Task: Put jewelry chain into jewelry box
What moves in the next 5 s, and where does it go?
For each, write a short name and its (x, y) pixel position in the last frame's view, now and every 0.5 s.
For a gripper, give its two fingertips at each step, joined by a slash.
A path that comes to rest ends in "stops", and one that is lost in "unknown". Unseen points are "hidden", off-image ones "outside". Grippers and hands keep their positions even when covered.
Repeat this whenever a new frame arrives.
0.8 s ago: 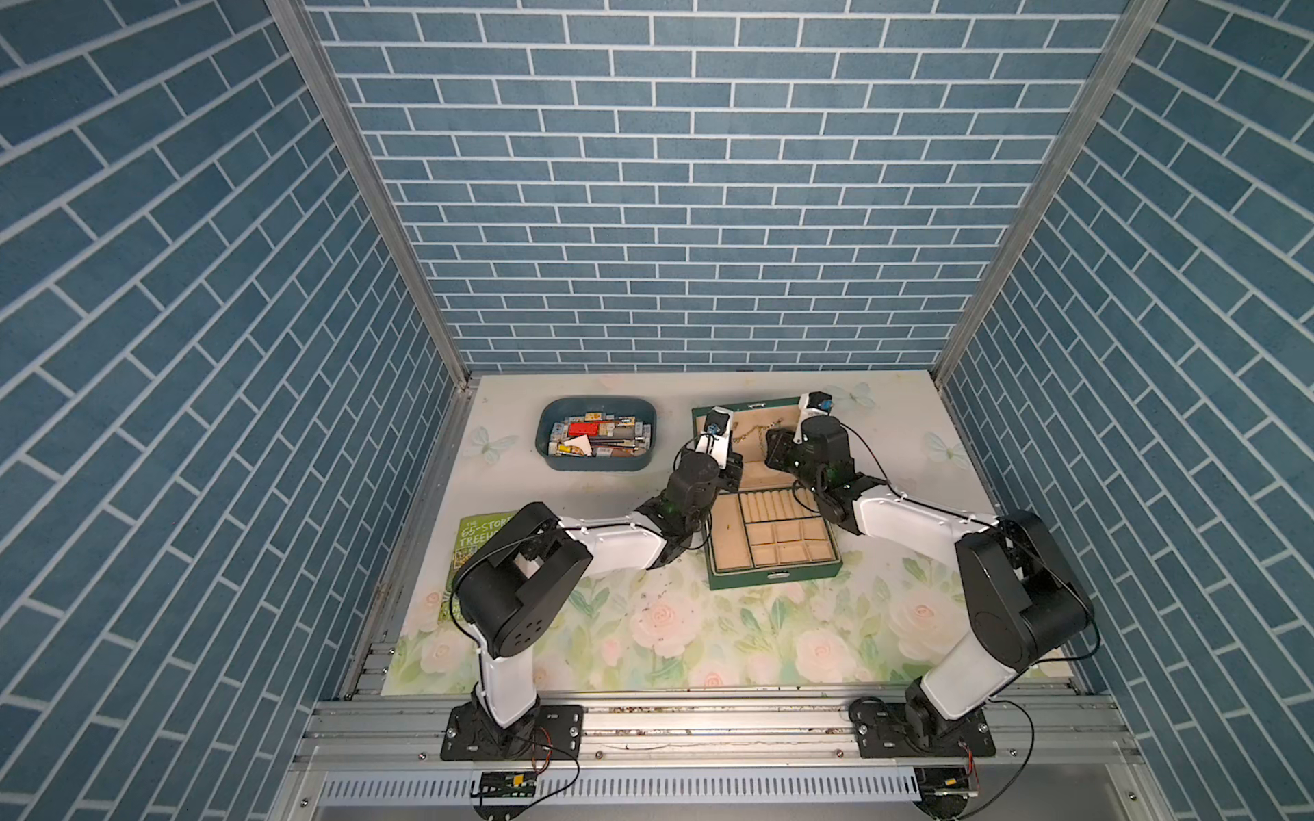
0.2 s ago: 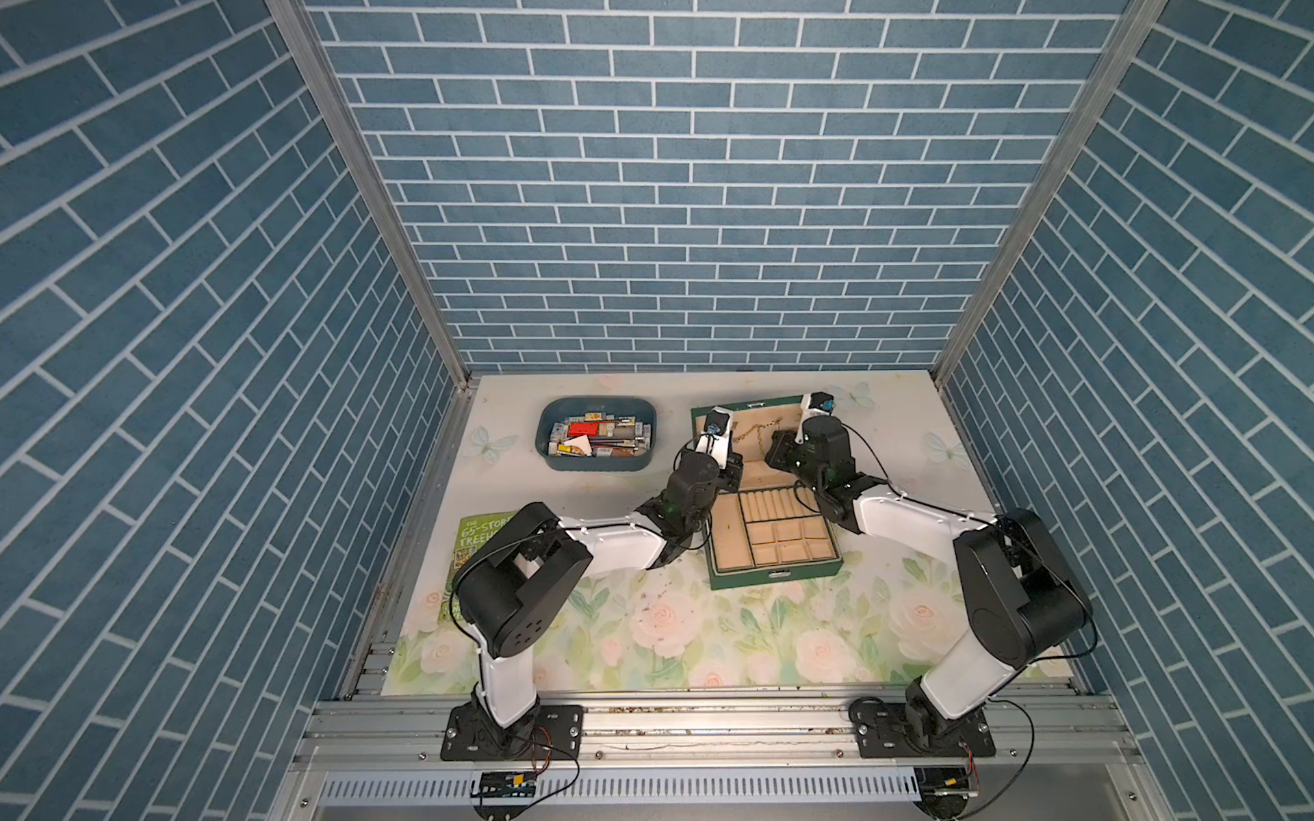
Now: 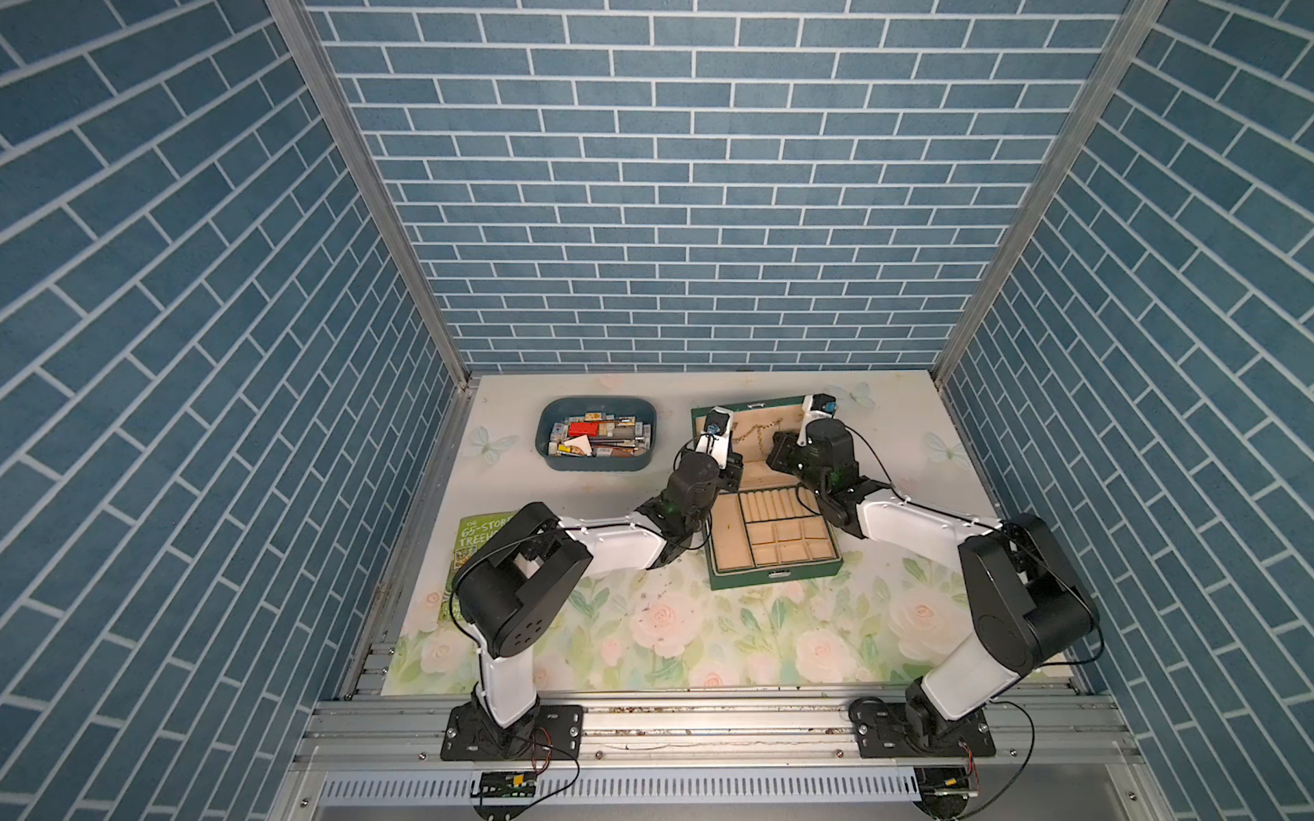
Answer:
robot's left gripper: (728, 433)/(731, 434) (728, 432)/(731, 433) (728, 431)/(731, 432) (728, 431)/(731, 432) (728, 431)/(731, 432) (729, 434)/(732, 436) (733, 436)/(737, 438) (746, 435)/(753, 438) (744, 436)/(757, 440) (594, 426)/(652, 414) (461, 526)/(515, 497)
robot's right gripper: (776, 435)/(777, 435) (783, 427)/(783, 427) (782, 428)/(782, 428) (782, 425)/(783, 425) (781, 442)/(781, 442) (775, 448)/(784, 450) (781, 440)/(796, 444) (794, 448)/(809, 452) (795, 450)/(811, 454) (828, 438)/(874, 452) (877, 495)/(933, 503)

